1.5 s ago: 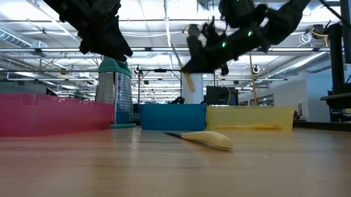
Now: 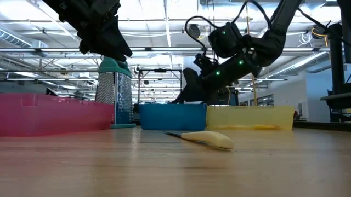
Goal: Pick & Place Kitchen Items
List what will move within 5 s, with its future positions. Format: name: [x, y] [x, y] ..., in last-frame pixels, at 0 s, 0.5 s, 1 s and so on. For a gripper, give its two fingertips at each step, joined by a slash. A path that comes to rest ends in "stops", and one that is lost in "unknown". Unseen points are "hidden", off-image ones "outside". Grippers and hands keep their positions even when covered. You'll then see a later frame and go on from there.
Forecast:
robot's left gripper: [128, 60]/[133, 55] [128, 60]/[133, 55] [128, 60]/[133, 55] [128, 60]/[133, 55] [128, 60]/[133, 55] [128, 60]/[133, 55] [128, 60]/[133, 55] [128, 59]/[133, 55] [128, 59]/[133, 55] [128, 59]/[133, 55] [129, 68]/[135, 65]
robot's right gripper: [185, 100]/[192, 102] [178, 74]/[185, 78] [182, 68]/[186, 75] [269, 85]/[270, 96] outside outside outside outside outside outside outside

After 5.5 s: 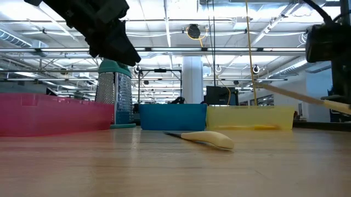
cream-handled knife: [318, 102] [252, 76] hidden hidden hidden hidden hidden hidden hidden hidden hidden
blue plastic bin: [173, 117] [173, 117] [173, 117] [174, 117] [175, 117] [181, 117] stops
robot's right gripper: outside [246, 63]/[246, 66] [209, 50]/[210, 52] [193, 89]/[195, 89] [194, 112]/[195, 112] [198, 117]/[200, 117] [193, 117]/[198, 117] [181, 92]/[187, 93] [175, 64]/[181, 70] [189, 73]/[195, 81] [195, 113]/[202, 118]

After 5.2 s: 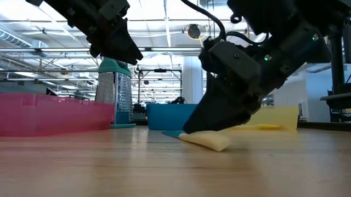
cream-handled knife: [199, 139] [199, 140] [199, 135] [194, 132] [201, 122] [215, 85] [209, 95] hidden hidden hidden hidden
robot's left gripper: [138, 63]/[143, 58] [138, 63]/[143, 58] [137, 64]/[142, 60] [136, 65]/[141, 61] [136, 65]/[141, 61] [136, 65]/[141, 60] [136, 65]/[141, 60] [136, 65]/[140, 61] [135, 66]/[140, 62] [135, 66]/[139, 62] [135, 61]/[136, 59]
robot's right gripper: [192, 125]/[199, 131] [195, 141]/[199, 140] [219, 155]/[222, 150] [221, 141]/[223, 138] [222, 138]/[223, 137] [203, 68]/[204, 69] [200, 61]/[203, 62] [198, 110]/[199, 110] [198, 113]/[198, 113] [193, 111]/[193, 111] [188, 77]/[188, 77]

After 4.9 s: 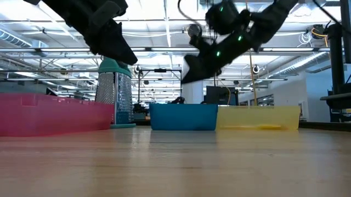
robot's left gripper: [135, 64]/[138, 62] [119, 31]/[120, 30] [91, 12]/[91, 12] [81, 21]/[81, 21] [82, 20]/[81, 20] [83, 25]/[82, 25] [83, 44]/[83, 43] stops
robot's right gripper: [187, 87]/[187, 87] [205, 50]/[205, 50] [244, 32]/[244, 32] [272, 20]/[272, 20] [285, 23]/[285, 23] [293, 22]/[292, 22] [290, 31]/[290, 31] [297, 35]/[297, 35] stops

